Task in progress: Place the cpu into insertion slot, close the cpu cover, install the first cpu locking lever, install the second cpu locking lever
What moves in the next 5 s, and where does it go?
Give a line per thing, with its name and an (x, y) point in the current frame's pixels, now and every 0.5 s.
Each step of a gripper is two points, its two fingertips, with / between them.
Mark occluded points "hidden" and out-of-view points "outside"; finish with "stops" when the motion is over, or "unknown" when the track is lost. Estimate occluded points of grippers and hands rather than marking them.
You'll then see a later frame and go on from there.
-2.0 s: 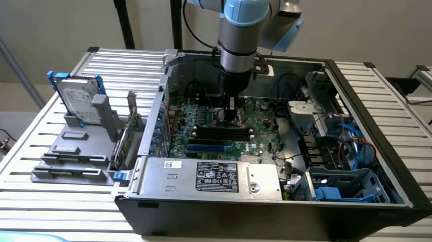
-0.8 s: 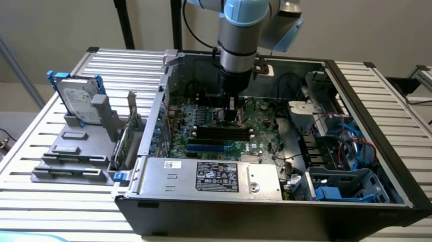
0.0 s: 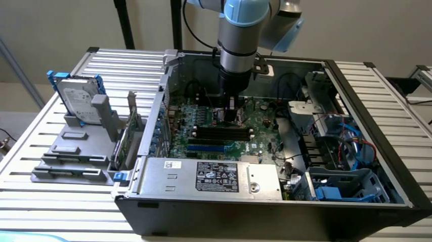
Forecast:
gripper: (227, 125)/(227, 112) (227, 124)/(227, 111) (226, 123)/(226, 110) (226, 119)/(226, 111) (222, 115)/(222, 113) (215, 113)/(215, 113) (211, 112)/(211, 112) (211, 112)/(211, 112) (211, 112)/(211, 112) (211, 112)/(211, 112) (215, 112)/(215, 112)

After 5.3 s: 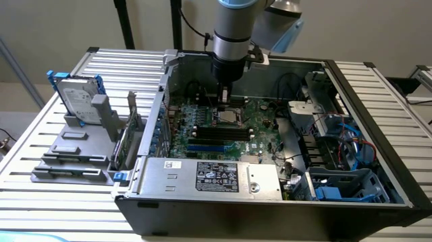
gripper: (220, 111)/(220, 111) (229, 107)/(229, 107) (238, 103)/(238, 103) (247, 100)/(247, 100) (256, 100)/(256, 99) (264, 100)/(264, 100) (264, 102)/(264, 102) (264, 105)/(264, 105) (263, 107)/(263, 107) (259, 107)/(259, 107) (254, 107)/(254, 106)

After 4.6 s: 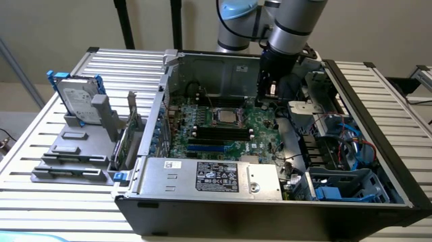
metal cpu socket cover: (245, 112) (242, 110) (240, 109) (234, 112) (228, 116) stops
gripper: (258, 107)/(258, 107) (253, 106)/(253, 106) (248, 106)/(248, 106) (243, 106)/(243, 106) (239, 105)/(239, 105) (235, 105)/(235, 105) (229, 106)/(229, 106) (222, 107)/(222, 107) (219, 110)/(219, 110) (217, 113)/(217, 113) (215, 115)/(215, 115)

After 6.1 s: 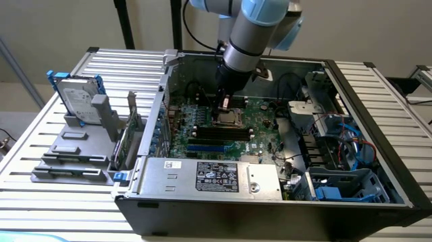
gripper: (214, 117)/(214, 117) (214, 117)/(214, 117) (214, 118)/(214, 118) (214, 119)/(214, 118) (213, 118)/(213, 118) (212, 116)/(212, 116) (209, 115)/(209, 115) (203, 114)/(203, 114) stops

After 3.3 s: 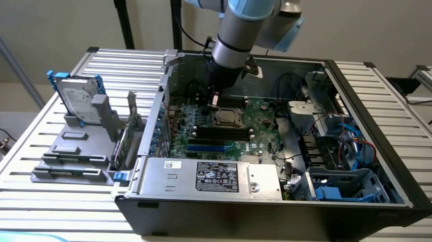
gripper: (205, 114)/(205, 114) (200, 114)/(200, 113) (200, 114)/(200, 113) (200, 113)/(200, 113) (200, 113)/(200, 113) (199, 113)/(199, 113) (195, 113)/(195, 113) (194, 112)/(194, 111) (194, 109)/(194, 109) (194, 107)/(194, 107) (194, 104)/(194, 104)

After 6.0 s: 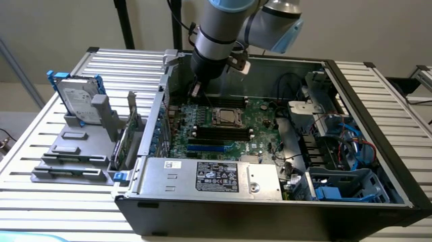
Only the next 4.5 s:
gripper: (195, 102)/(196, 102) (196, 101)/(196, 100) (197, 99)/(197, 99) (197, 97)/(197, 97) (198, 95)/(198, 95) (199, 94)/(199, 94) (200, 92)/(200, 92) (201, 92)/(202, 92) (206, 92)/(206, 92) (212, 93)/(212, 92)

